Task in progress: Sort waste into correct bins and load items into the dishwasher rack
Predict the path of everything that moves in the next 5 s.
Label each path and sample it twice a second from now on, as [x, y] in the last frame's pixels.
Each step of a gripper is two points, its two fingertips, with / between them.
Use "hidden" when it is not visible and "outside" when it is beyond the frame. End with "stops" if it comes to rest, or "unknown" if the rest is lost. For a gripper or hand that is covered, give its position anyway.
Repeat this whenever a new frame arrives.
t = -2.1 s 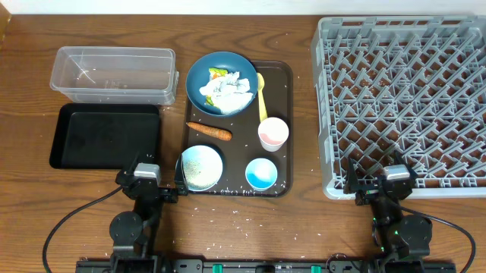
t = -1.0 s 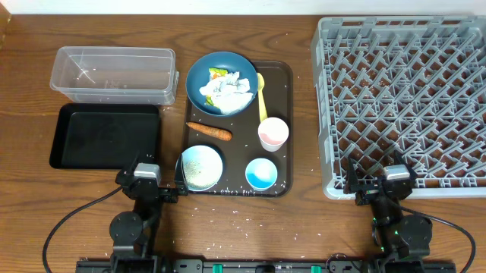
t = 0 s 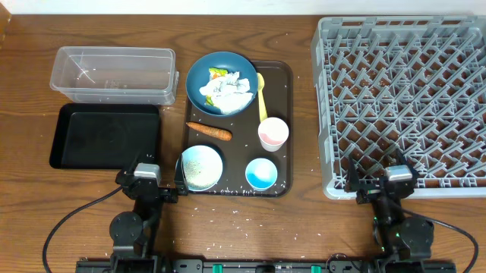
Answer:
crumpled white napkin: [227, 92] [227, 92] [227, 92] [227, 92] [227, 92] [229, 87] [230, 74] [167, 30] [141, 80] [137, 80] [136, 79]
robot's left gripper: [140, 153]/[180, 156] [154, 148]/[192, 157] [167, 93]/[204, 104] [200, 74]/[232, 82] [208, 80]/[235, 92] [216, 92]/[225, 96] [219, 81]/[220, 81] [154, 45]/[155, 45] [115, 65]/[138, 62] [163, 47]/[190, 48] [200, 73]/[223, 70]
robot's right gripper: [350, 155]/[394, 149] [345, 154]/[390, 142] [350, 128]/[396, 116] [339, 132]/[380, 118] [338, 134]/[378, 119] [340, 132]/[376, 120] [340, 132]/[375, 120] [341, 132]/[375, 120] [340, 132]/[375, 120] [338, 133]/[377, 120] [336, 135]/[376, 122]

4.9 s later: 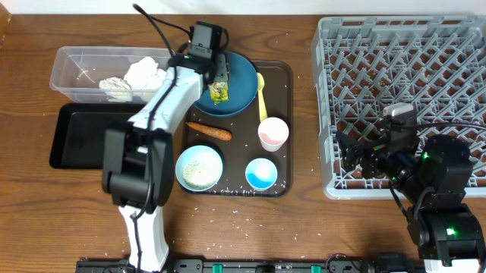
yellow-green wrapper: [216, 84] hidden hidden hidden hidden hidden hidden [149, 90] stops
robot's left gripper: [198, 70]/[221, 67] [203, 83]/[225, 80] [214, 81]/[215, 81] [146, 47]/[150, 45] [128, 68]/[154, 59] [164, 82]/[193, 80] [215, 104]/[241, 111] [254, 125]/[277, 136] [269, 129]/[271, 130] [266, 130]/[272, 133] [262, 130]/[263, 131]
robot's right gripper: [337, 133]/[377, 120] [336, 136]/[376, 124] [336, 136]/[376, 124] [336, 137]/[375, 124] [336, 137]/[375, 125] [336, 137]/[375, 125] [335, 138]/[374, 125] [334, 141]/[373, 129] [334, 142]/[373, 130] [334, 143]/[372, 132] [335, 138]/[373, 126]

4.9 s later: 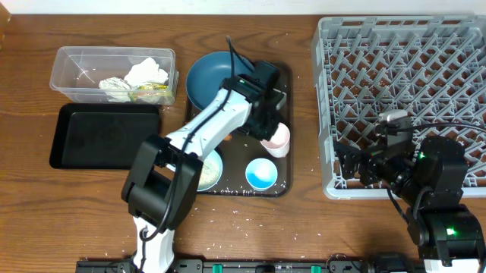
pink cup: [276, 140] [263, 93] [270, 92] [274, 96] [279, 91] [313, 84] [363, 112] [365, 148] [357, 168] [355, 173] [355, 173]
robot's left gripper: [265, 134]/[266, 134] [251, 93]/[252, 93] [261, 92]/[261, 92] [267, 96]/[267, 96] [266, 96]/[267, 96] [258, 97]/[264, 96] [226, 98]/[239, 98] [202, 101]/[218, 102] [199, 106]/[215, 107] [218, 129]/[233, 133] [239, 162]/[255, 167]
robot's right gripper: [334, 142]/[372, 130] [311, 117]/[338, 93] [283, 125]/[290, 91] [274, 122]/[281, 89] [276, 111]/[281, 90] [317, 92]/[325, 83] [361, 119]/[379, 123] [365, 155]/[386, 160] [350, 166]/[376, 169] [346, 142]/[386, 147] [348, 135]/[387, 139]

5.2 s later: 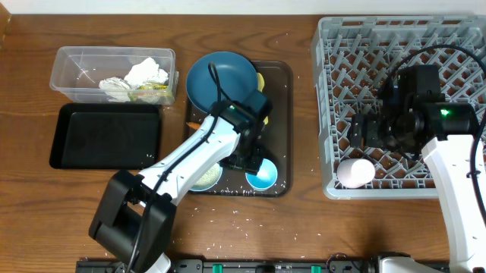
light blue cup: [261, 174] [258, 150] [254, 117] [258, 109] [260, 110] [267, 106] [316, 89] [363, 102] [354, 119] [349, 131] [348, 130]
robot's left gripper: [238, 167]/[253, 171] [247, 163]/[247, 163] [236, 114]/[236, 114] [244, 111]/[244, 111] [246, 111]/[246, 111] [244, 110]/[247, 110] [207, 113]/[220, 111] [187, 118]/[202, 116] [187, 122]/[201, 120] [186, 123]/[201, 120] [186, 133]/[201, 131]
robot's right gripper: [349, 134]/[387, 139] [342, 133]/[380, 135] [308, 111]/[332, 98] [277, 124]/[280, 88] [262, 130]/[260, 97] [266, 121]/[265, 96] [318, 99]/[337, 96] [357, 112]/[382, 113] [345, 119]/[368, 121] [334, 119]/[371, 122] [327, 92]/[367, 94]

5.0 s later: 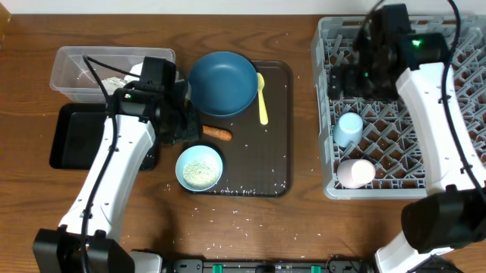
light blue bowl: [199, 168] [199, 168] [199, 168] [199, 168] [197, 165] [184, 147] [138, 127] [127, 121] [119, 110] [112, 103] [145, 88]
white rice: [200, 172] [200, 172] [200, 172] [199, 172] [198, 169] [184, 152] [134, 140] [125, 143] stops
robot's left gripper: [186, 134]/[201, 132] [197, 143]/[212, 143] [213, 168]/[224, 169] [214, 171]/[222, 172] [218, 168]/[219, 168] [205, 136]/[206, 136] [132, 116]/[132, 115] [128, 113]/[127, 112] [107, 98]/[106, 98] [100, 91]/[100, 90] [125, 68]/[125, 68]
robot's right gripper: [323, 91]/[362, 92] [275, 92]/[310, 87] [283, 89]/[318, 85] [284, 90]/[319, 86] [287, 93]/[323, 89] stops

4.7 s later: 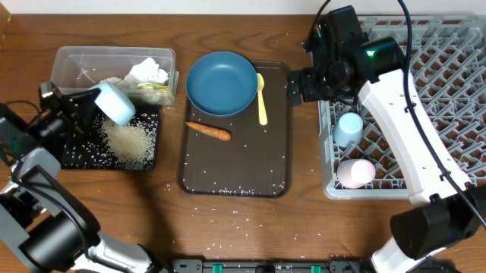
light blue bowl: [112, 103] [166, 78] [246, 124] [247, 141] [248, 158] [247, 165] [246, 166] [251, 154] [304, 85] [364, 24] [386, 30]
robot's left gripper: [99, 89]/[99, 88] [171, 69]/[170, 69] [248, 113]/[248, 113] [260, 162]/[261, 162] [243, 163]/[260, 170] [189, 136]/[216, 137] [188, 138]/[216, 138] [187, 139]/[219, 139] stops
robot's right gripper: [288, 94]/[325, 89] [289, 95]/[325, 90] [292, 93]/[329, 89] [294, 93]/[331, 88] [293, 93]/[330, 88] [255, 126]/[285, 117] [261, 152]/[273, 149] [266, 157]/[266, 157] [343, 74]/[343, 74] [399, 17]/[399, 17] [404, 31]/[404, 31]

